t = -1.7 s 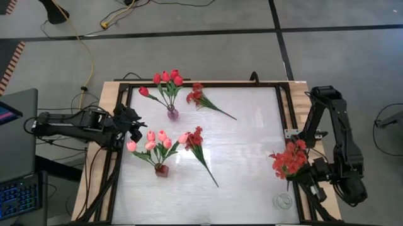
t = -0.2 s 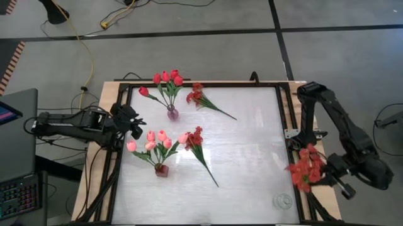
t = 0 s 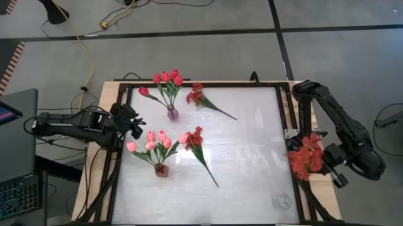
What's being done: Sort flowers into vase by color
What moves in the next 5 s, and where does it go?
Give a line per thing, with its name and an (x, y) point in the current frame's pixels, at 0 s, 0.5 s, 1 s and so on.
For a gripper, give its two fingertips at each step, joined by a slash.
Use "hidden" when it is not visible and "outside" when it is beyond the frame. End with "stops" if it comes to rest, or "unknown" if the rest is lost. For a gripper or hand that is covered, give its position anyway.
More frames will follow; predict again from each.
red flower bouquet: (305, 159) (302, 164) (298, 169) (296, 173) (296, 179) (296, 185) (294, 188) (292, 193) (290, 205) stops
robot's right gripper: (304, 173)/(303, 172) (301, 173)/(300, 171) (292, 183)/(292, 182) (291, 189)/(291, 187) (291, 193)/(290, 191) (293, 197)/(292, 195) (292, 199)/(292, 197) (295, 204)/(290, 193) (307, 203)/(299, 194) (301, 177)/(295, 170) (297, 155)/(290, 146)

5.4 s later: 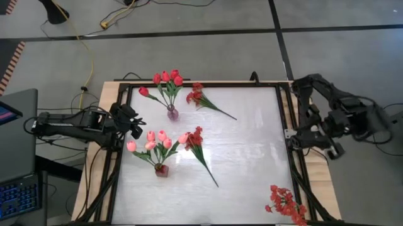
robot's right gripper: (300, 142)/(295, 131) (344, 178)/(340, 161) (285, 150)/(289, 134) (242, 165)/(242, 149) (211, 130)/(215, 120) (208, 109)/(213, 102) (214, 105)/(219, 100) (213, 108)/(217, 102) (212, 109)/(216, 104) (213, 113)/(218, 107) (216, 110)/(216, 109)

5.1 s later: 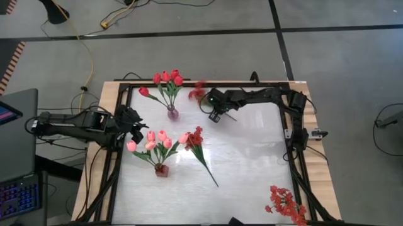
red flower bouquet: (206, 99) (215, 78) (243, 83) (257, 106) (261, 132) (263, 137) (262, 136) (262, 137) stops
robot's left gripper: (142, 120)/(145, 124) (142, 120)/(145, 124) (142, 120)/(145, 124) (142, 119)/(145, 123) (142, 119)/(145, 123) (142, 120)/(145, 124) (157, 131)/(158, 135) (167, 126)/(167, 133) (162, 114)/(162, 120) (158, 128)/(156, 135) (156, 200)/(152, 208)
robot's right gripper: (216, 108)/(217, 108) (223, 93)/(223, 92) (247, 103)/(247, 103) (257, 129)/(258, 129) (264, 156)/(264, 156) (265, 161)/(265, 160) stops

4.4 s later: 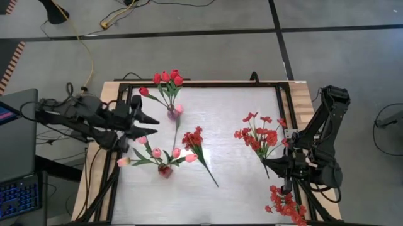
red flower bouquet: (261, 140) (261, 140) (260, 140) (257, 149) (249, 157) (246, 165) (246, 173) (246, 182) (244, 183) stops
robot's left gripper: (160, 123)/(158, 130) (157, 192)/(152, 199) outside outside (230, 221)/outside (239, 205)/(239, 213) (246, 199)/(246, 207) (247, 191)/(247, 202) (248, 183)/(249, 199) (249, 179)/(251, 194) (250, 185)/(250, 186)
robot's right gripper: (263, 161)/(263, 160) (263, 161)/(263, 160) (263, 161)/(263, 160) (263, 165)/(263, 164) (258, 175)/(258, 174) (253, 178)/(253, 177) (257, 190)/(257, 189) (253, 189)/(253, 188) (250, 188)/(250, 188) (247, 186)/(247, 185) (248, 187)/(246, 184)

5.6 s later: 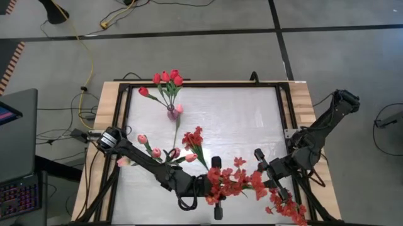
red flower bouquet: (236, 182) (217, 183) (162, 218) hidden hidden hidden hidden (257, 196) (259, 186) (259, 196) (259, 195)
robot's left gripper: (246, 186)/(246, 186) (225, 187)/(225, 188) outside outside outside outside outside (266, 207)/(266, 207) (271, 195)/(271, 196) (269, 207)/(269, 207) (270, 201)/(270, 202)
robot's right gripper: (249, 189)/(246, 182) (254, 191)/(246, 176) (254, 191)/(246, 176) (252, 188)/(245, 173) (258, 191)/(251, 176) (277, 205)/(268, 190) (281, 209)/(271, 193) (281, 208)/(271, 193) (281, 208)/(271, 192) (281, 208)/(271, 192) (278, 206)/(269, 190)

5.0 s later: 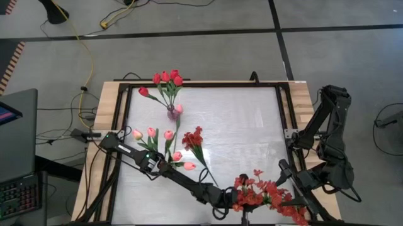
red flower bouquet: (259, 195) (261, 192) (263, 189) (264, 186) (265, 185) (266, 183) (266, 184) (268, 189) (269, 189) (270, 187) (271, 185)
robot's left gripper: (270, 201)/(270, 202) (272, 198)/(272, 198) (274, 193)/(274, 194) (274, 192)/(274, 193) (274, 193)/(274, 194) (274, 192)/(274, 192) (275, 192)/(275, 193) (275, 196)/(275, 196) (276, 196)/(276, 197) (275, 192)/(275, 192) (275, 190)/(275, 190)
robot's right gripper: (278, 206)/(269, 190) (277, 205)/(268, 190) (277, 205)/(268, 190) (276, 204)/(267, 189) (276, 204)/(267, 189) (276, 205)/(267, 189) (276, 205)/(267, 189) (281, 203)/(271, 187) (284, 200)/(275, 184) (276, 205)/(268, 189) (269, 198)/(263, 182)

